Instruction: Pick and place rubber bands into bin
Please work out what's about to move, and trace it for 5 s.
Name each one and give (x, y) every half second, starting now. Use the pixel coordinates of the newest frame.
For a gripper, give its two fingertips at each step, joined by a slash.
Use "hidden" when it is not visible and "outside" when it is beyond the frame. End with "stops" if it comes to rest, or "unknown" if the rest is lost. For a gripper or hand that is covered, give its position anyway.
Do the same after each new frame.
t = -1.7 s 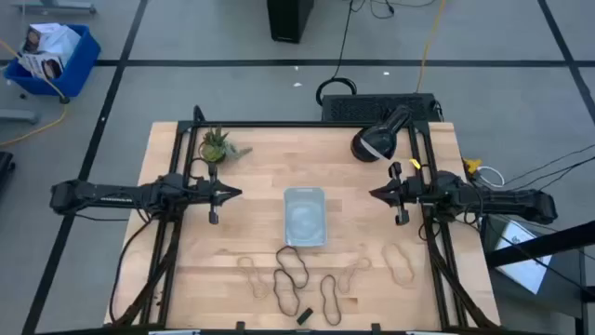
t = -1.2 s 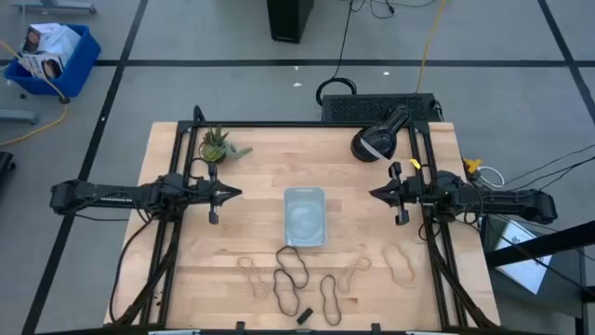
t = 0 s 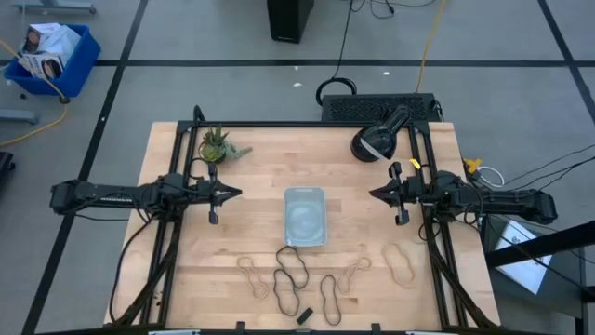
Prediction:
robot's left gripper: (242, 191)/(242, 193) (242, 191)/(242, 193) (242, 191)/(242, 193) (242, 191)/(242, 193) (242, 191)/(242, 193) (242, 191)/(242, 193) (242, 191)/(242, 193) (242, 191)/(242, 193) (242, 191)/(242, 193) (240, 181)/(241, 183) (240, 179)/(240, 181)

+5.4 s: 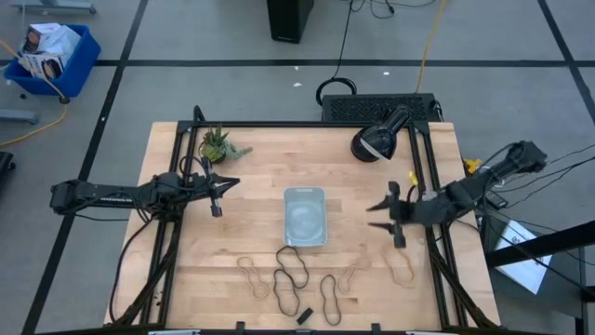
tan rubber band: (398, 265) (398, 265) (398, 265) (398, 265) (398, 265) hidden (376, 219) (337, 207) (310, 209) (306, 216) (303, 222)
robot's right gripper: (368, 224)/(367, 212) (395, 243)/(395, 232) (398, 252)/(400, 242) (398, 253)/(400, 244) (399, 246)/(399, 245) (390, 233)/(390, 232) (375, 206)/(375, 206) (329, 189)/(329, 189) (304, 198)/(304, 198) (306, 206)/(306, 203) (310, 207)/(309, 197)

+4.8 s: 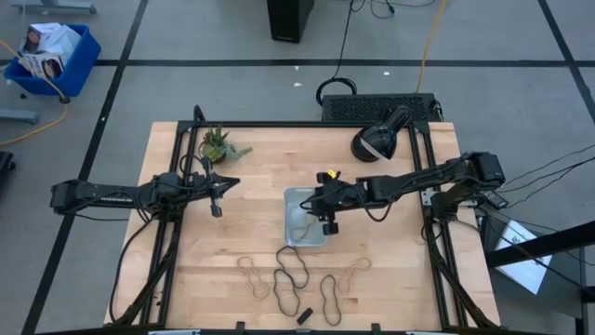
tan rubber band: (252, 277) (252, 277) (252, 277) (252, 277) (252, 277) (252, 277) (252, 277) (252, 277) (252, 277) (253, 278) (247, 245)
robot's left gripper: (240, 180)/(240, 181) (240, 180)/(240, 181) (240, 179)/(240, 181) (238, 173)/(238, 174) (240, 179)/(240, 181) (247, 202)/(247, 202) (260, 238)/(259, 240) (249, 249)/(246, 261) (247, 247)/(245, 259) (249, 259)/(249, 259) (248, 232)/(248, 232)
robot's right gripper: (307, 210)/(306, 200) (327, 197)/(327, 197) (365, 207)/(365, 207) (374, 208)/(374, 208) (375, 221)/(375, 221) (375, 221)/(375, 221) (375, 221)/(375, 221) (373, 218)/(373, 218) (372, 213)/(372, 213) (372, 213)/(372, 213) (371, 208)/(371, 208)

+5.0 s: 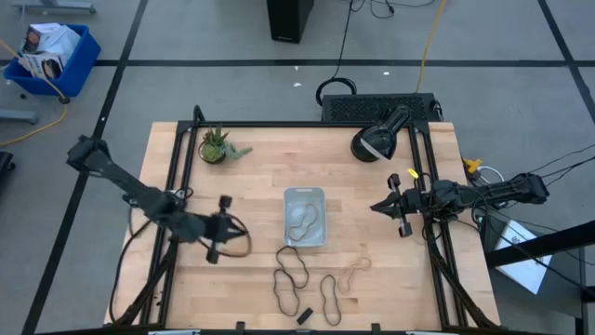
tan rubber band: (247, 245) (245, 227) (242, 211) (261, 207) (304, 216) (300, 217) (303, 217) stops
robot's left gripper: (248, 232)/(248, 232) (245, 216)/(245, 216) (245, 203)/(245, 203) (269, 195)/(269, 195) (303, 201)/(303, 201) (303, 200)/(303, 204) (306, 199)/(306, 214) (301, 217)/(299, 224) (267, 213)/(267, 213) (253, 214)/(253, 214) (252, 211)/(252, 211)

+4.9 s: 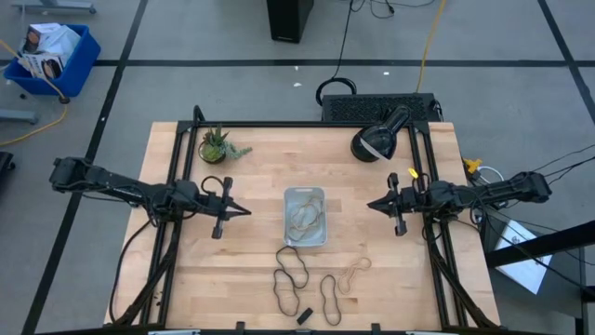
tan rubber band: (353, 274) (353, 274) (353, 274) (353, 274) (353, 274) (353, 273) (349, 267) (344, 245) (351, 225) (360, 209) (353, 210)
robot's right gripper: (368, 205)/(368, 205) (363, 212)/(363, 210) (345, 246)/(344, 240) (349, 279)/(342, 262) (354, 279)/(348, 262) (356, 276)/(352, 265) (346, 265)/(346, 264) (340, 239)/(340, 238) (354, 216)/(354, 215) (362, 201)/(362, 201) (358, 201)/(358, 201)

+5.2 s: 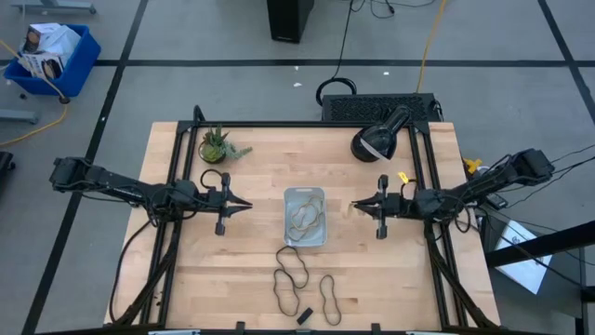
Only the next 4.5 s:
tan rubber band: (349, 211) (312, 222) (299, 224) stops
robot's right gripper: (352, 203)/(352, 203) (319, 213)/(319, 213) (304, 216)/(304, 216) (304, 218)/(304, 215) (304, 221)/(304, 212) (315, 210)/(315, 210) (344, 193)/(344, 193) (361, 192)/(361, 192) (370, 195)/(370, 195) (374, 193)/(374, 193)

